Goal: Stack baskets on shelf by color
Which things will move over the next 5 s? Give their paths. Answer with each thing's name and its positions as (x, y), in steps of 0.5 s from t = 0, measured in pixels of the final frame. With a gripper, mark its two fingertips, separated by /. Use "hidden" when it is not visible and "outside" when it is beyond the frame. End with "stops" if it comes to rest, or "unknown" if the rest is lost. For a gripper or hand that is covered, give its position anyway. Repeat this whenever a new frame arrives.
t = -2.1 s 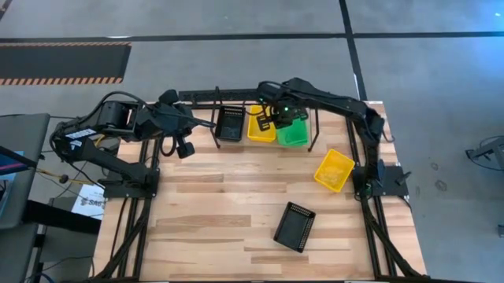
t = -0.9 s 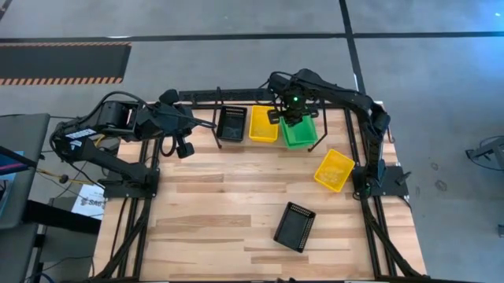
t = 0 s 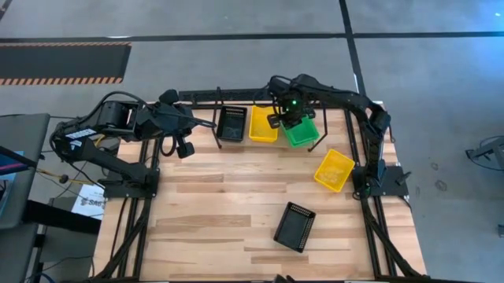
yellow basket: (334, 171) (334, 171) (334, 171) (334, 171) (334, 171) (334, 171) (334, 171) (334, 171) (334, 171) (334, 171) (325, 143)
robot's right gripper: (286, 130)/(289, 129) (280, 127)/(288, 125) (267, 121)/(274, 118) (271, 175)/(276, 168) (270, 215)/(273, 208) (304, 232)/(307, 224) (332, 204)/(340, 197) (326, 190)/(339, 191) (336, 187)/(348, 191) (332, 185)/(342, 190) (332, 188)/(333, 188)

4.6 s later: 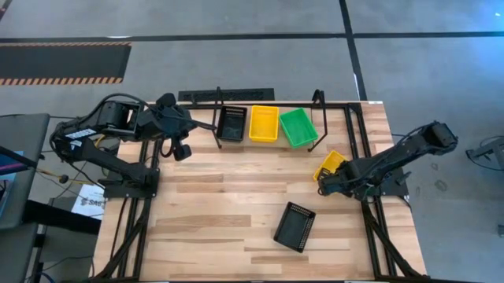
yellow basket: (334, 171) (322, 135) (311, 100) (297, 73) (272, 86) (263, 103) (263, 114) stops
robot's right gripper: (332, 185)/(341, 190) (329, 188)/(329, 188) (299, 136)/(299, 136) (297, 82)/(297, 82) (283, 98)/(283, 98) (272, 116)/(272, 116) (276, 123)/(276, 123) (268, 131)/(268, 131) (272, 129)/(272, 129) (275, 125)/(275, 125) (279, 126)/(279, 126)

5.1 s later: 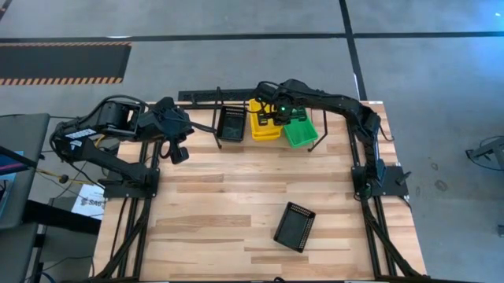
robot's right gripper: (279, 125)/(279, 125) (276, 126)/(276, 126) (275, 127)/(277, 127) (273, 127)/(280, 126) (275, 126)/(281, 125) (288, 125)/(289, 124) (285, 137)/(294, 132) (293, 146)/(302, 140) (290, 139)/(292, 138) (285, 131)/(286, 131) (282, 134)/(286, 133)

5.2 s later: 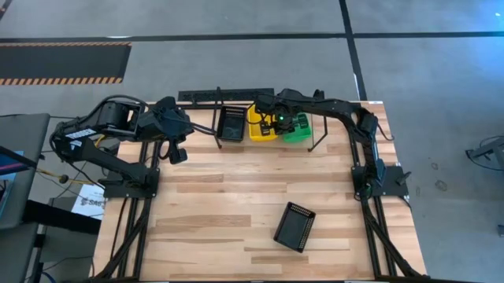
black basket: (295, 227) (295, 227) (295, 227) (295, 227) (295, 227) (295, 227) (295, 224) (295, 224) (296, 227) (296, 229) (287, 208)
robot's right gripper: (283, 134)/(286, 133) (274, 119)/(277, 118) (272, 150)/(275, 148) (288, 202)/(290, 199) (292, 222)/(295, 219) (304, 214)/(310, 206) (297, 214)/(303, 204) (293, 209)/(300, 198) (298, 210)/(304, 200) (301, 214)/(306, 206) (296, 189)/(296, 189)

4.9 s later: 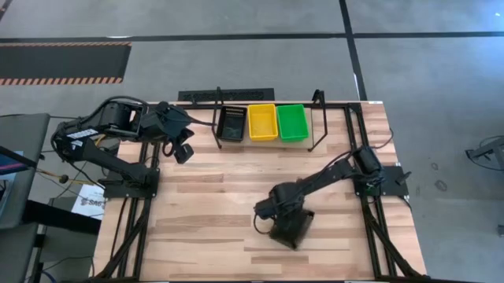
black basket: (291, 225) (269, 140) (265, 142) (261, 143) (261, 146) (260, 141) (258, 139) (254, 139) (237, 131) (209, 112) (174, 100)
robot's left gripper: (193, 134)/(193, 134) (203, 128)/(203, 129) (229, 123)/(229, 123) (236, 135)/(238, 140) (243, 130)/(247, 140) (242, 131)/(246, 142) (240, 127)/(244, 137) (240, 123)/(242, 128) (239, 123)/(239, 123) (230, 115)/(230, 115) (162, 90)/(162, 90)
robot's right gripper: (297, 203)/(298, 202) (290, 128)/(290, 128) (291, 125)/(291, 125) (281, 129)/(281, 129) (277, 132)/(277, 132) (281, 124)/(281, 124) (270, 123)/(270, 123) (268, 127)/(268, 127) (254, 133)/(258, 129) (255, 139)/(264, 125) (271, 144)/(278, 138)

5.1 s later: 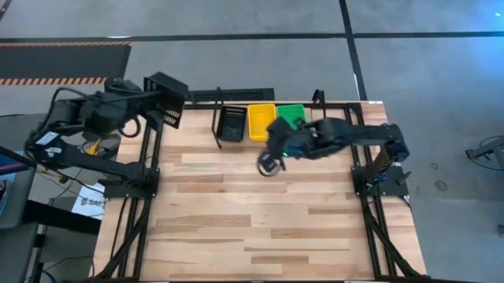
black basket: (165, 100) (163, 105) (157, 106) (152, 104) (152, 104) (151, 104) (151, 104) (151, 104) (154, 105) (158, 106) (158, 106)
robot's left gripper: (159, 91)/(159, 91) (160, 97)/(160, 97) (147, 97)/(147, 97) (145, 96)/(145, 96) (144, 96)/(144, 96) (144, 96)/(144, 96) (145, 97)/(145, 97) (145, 97)/(145, 97) (145, 97)/(145, 97) (150, 100)/(150, 100) (150, 101)/(150, 101)
robot's right gripper: (266, 143)/(270, 139) (238, 133)/(239, 133) (221, 135)/(221, 135) (224, 130)/(224, 130) (230, 134)/(230, 134) (236, 137)/(236, 137) (241, 139)/(241, 139) (247, 140)/(247, 140) (240, 124)/(240, 124) (239, 118)/(239, 118) (237, 121)/(237, 121)

